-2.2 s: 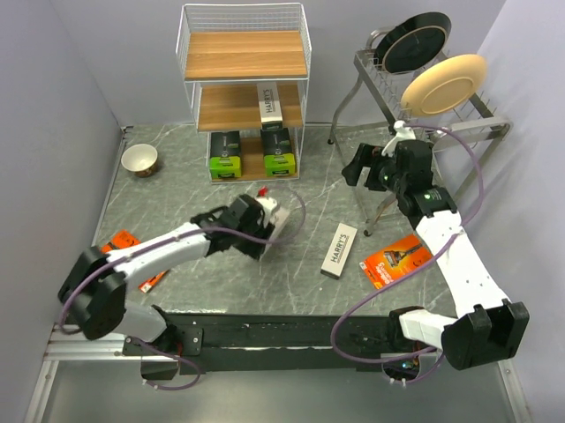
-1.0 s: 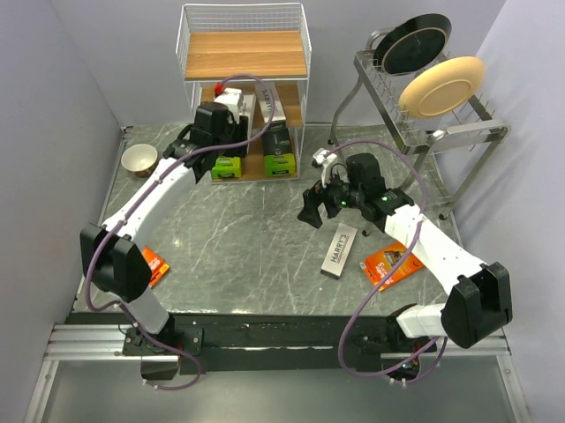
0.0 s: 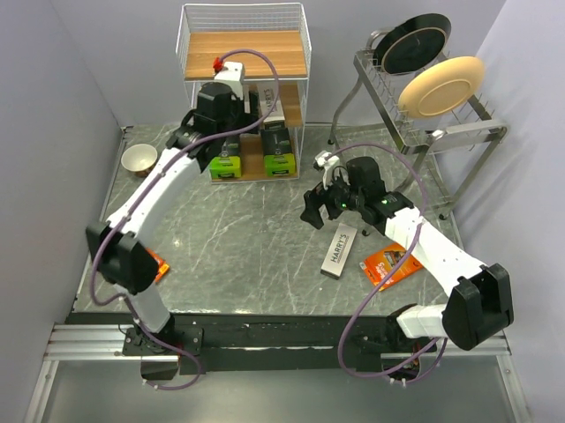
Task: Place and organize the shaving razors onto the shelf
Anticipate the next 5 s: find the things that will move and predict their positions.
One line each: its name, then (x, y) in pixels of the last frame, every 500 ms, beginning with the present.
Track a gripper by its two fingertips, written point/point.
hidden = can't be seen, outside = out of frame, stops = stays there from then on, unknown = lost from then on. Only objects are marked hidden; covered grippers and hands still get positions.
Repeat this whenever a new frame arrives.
white Harry's razor box: (339, 250) (339, 250) (339, 250) (339, 250) (339, 250) (339, 250) (339, 250) (338, 250) (331, 248) (294, 236) (258, 227)
robot's left gripper: (229, 112)/(257, 116) (248, 192)/(274, 211) (295, 242)/(315, 263) (326, 264)/(348, 282) (322, 259)/(348, 273) (318, 254)/(345, 268) (324, 262)/(351, 272) (323, 262)/(348, 271) (320, 260)/(338, 267) (288, 241)/(305, 251) (237, 205)/(255, 211)
robot's right gripper: (301, 216)/(320, 198) (320, 213)/(343, 200) (334, 198)/(361, 185) (343, 195)/(372, 185) (347, 198)/(376, 188) (345, 203)/(374, 194) (349, 204)/(377, 195) (349, 204)/(377, 196) (350, 205)/(378, 198) (348, 204)/(376, 198) (344, 195)/(371, 189)

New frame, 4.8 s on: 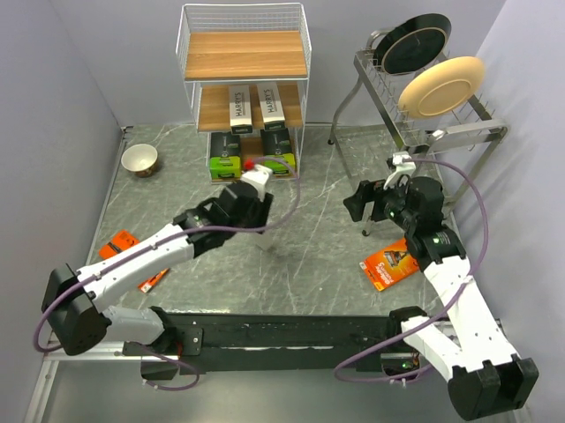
white Harry's razor box: (262, 226) (250, 231) (255, 255) (254, 258) (254, 258) (254, 258) (255, 245) (245, 198) (219, 141) (213, 119) (212, 111)
robot's left gripper: (249, 208)/(267, 216) (230, 215)/(247, 221) (229, 255)/(251, 259) (227, 270)/(255, 275) (237, 257)/(260, 268) (236, 270)/(257, 281) (238, 270)/(251, 277) (226, 221)/(239, 229) (196, 159)/(212, 164) (201, 148)/(218, 152) (201, 129)/(221, 133)
robot's right gripper: (346, 200)/(373, 194) (341, 178)/(368, 173) (335, 171)/(361, 167) (335, 172)/(361, 168) (337, 176)/(363, 171) (336, 176)/(362, 171) (334, 171)/(360, 166) stops

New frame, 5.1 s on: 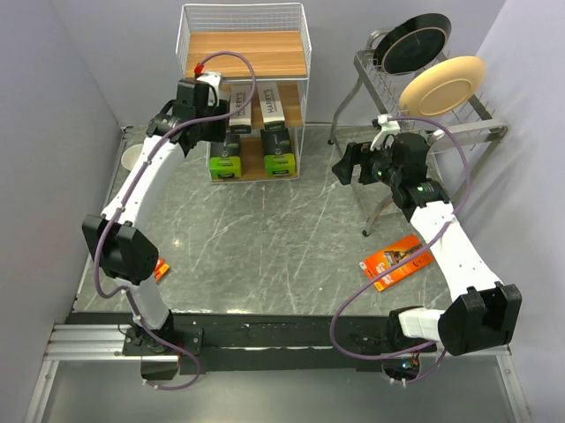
orange razor pack: (134, 261) (134, 261) (134, 261) (134, 261) (134, 261) (134, 261) (134, 261) (143, 254) (188, 240) (198, 240) (198, 241)
robot's left gripper: (202, 128)/(222, 132) (203, 125)/(222, 127) (198, 121)/(222, 123) (191, 123)/(224, 127) (145, 187)/(179, 189) (103, 251)/(135, 241) (100, 261)/(120, 250) (118, 248)/(133, 242) (168, 226)/(185, 222) (170, 249)/(186, 235) (184, 260)/(195, 243)
robot's right gripper: (334, 168)/(360, 163) (334, 168)/(360, 163) (334, 167)/(360, 162) (335, 167)/(361, 163) (333, 181)/(358, 169) (297, 211)/(314, 187) (265, 209)/(281, 188) (258, 213)/(275, 194) (258, 217)/(277, 200) (232, 241)/(245, 238) (226, 252)/(234, 253)

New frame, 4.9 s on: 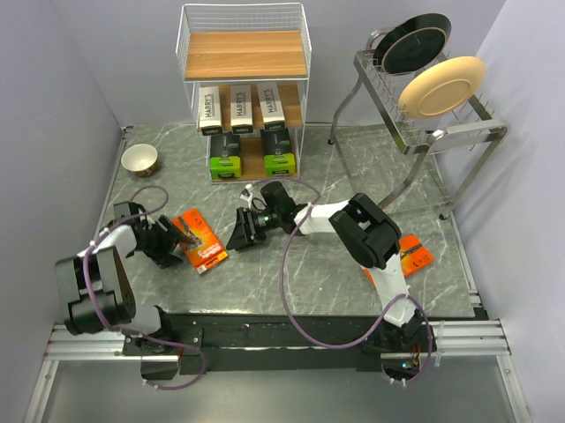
orange razor pack: (199, 241) (198, 241) (196, 237) (204, 214) (205, 213) (206, 212) (207, 211) (207, 213) (205, 213) (201, 200) (200, 176)
robot's left gripper: (182, 259)/(194, 242) (186, 257)/(195, 240) (186, 257)/(196, 238) (189, 260)/(197, 244) (200, 244)/(202, 228) (202, 240)/(202, 227) (200, 238)/(201, 226) (198, 233)/(199, 221) (198, 232)/(198, 222) (191, 217)/(192, 212) (184, 196)/(185, 194)
robot's right gripper: (226, 248)/(234, 249) (221, 255)/(229, 257) (218, 258)/(218, 258) (217, 235)/(217, 235) (217, 235)/(217, 235) (219, 236)/(219, 236) (219, 234)/(219, 234) (219, 235)/(219, 235) (218, 234)/(218, 234) (226, 213)/(237, 218) (279, 177)/(291, 181)

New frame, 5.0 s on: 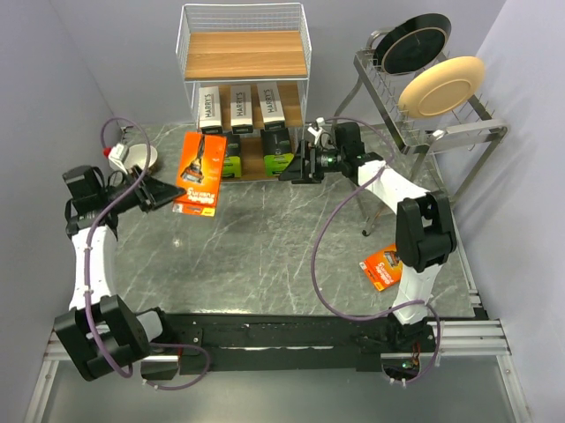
orange razor pack: (200, 174) (190, 104) (207, 72) (213, 59) (211, 61) stops
orange razor pack: (396, 262) (396, 262) (396, 262) (396, 262) (396, 262) (396, 262) (396, 262) (396, 262) (396, 262) (397, 263) (371, 256)
robot's left gripper: (183, 192)/(184, 190) (170, 122)/(170, 121) (193, 79)/(194, 75) (198, 85)/(199, 78) (195, 88)/(197, 67) (171, 132)/(181, 118) (265, 206)/(278, 222) (331, 241)/(342, 250) (355, 256)/(362, 259) (362, 266)/(365, 267) (347, 264)/(347, 264)
robot's right gripper: (279, 178)/(291, 181) (285, 180)/(298, 184) (267, 166)/(280, 160) (251, 121)/(264, 106) (234, 116)/(248, 103) (261, 148)/(276, 132) (368, 231)/(391, 215) (396, 268)/(421, 254) (388, 262)/(413, 249) (385, 263)/(410, 249) (380, 260)/(404, 244)

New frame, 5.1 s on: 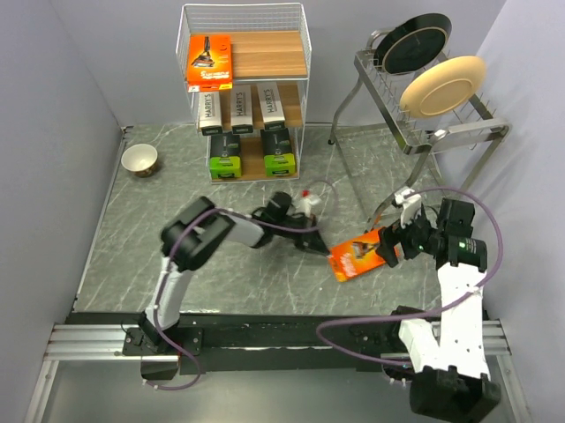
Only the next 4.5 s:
orange razor pack: (363, 254) (296, 254) (275, 230) (282, 230) (291, 230) (295, 228) (292, 201) (283, 149) (275, 101) (275, 72)
robot's left gripper: (330, 254)/(330, 254) (263, 251)/(263, 251) (247, 244)/(247, 244) (268, 248)/(268, 248) (274, 250)/(274, 250) (277, 248)/(277, 248) (275, 254)/(285, 232) (251, 187)/(269, 182) (240, 155)/(263, 166) (268, 188)/(268, 188)
robot's right gripper: (376, 251)/(399, 233) (325, 241)/(344, 229) (278, 253)/(295, 264) (276, 245)/(288, 260) (288, 242)/(298, 256) (293, 240)/(300, 251) (298, 225)/(301, 230) (289, 178)/(292, 180) (287, 108)/(288, 110) (282, 90)/(284, 94)

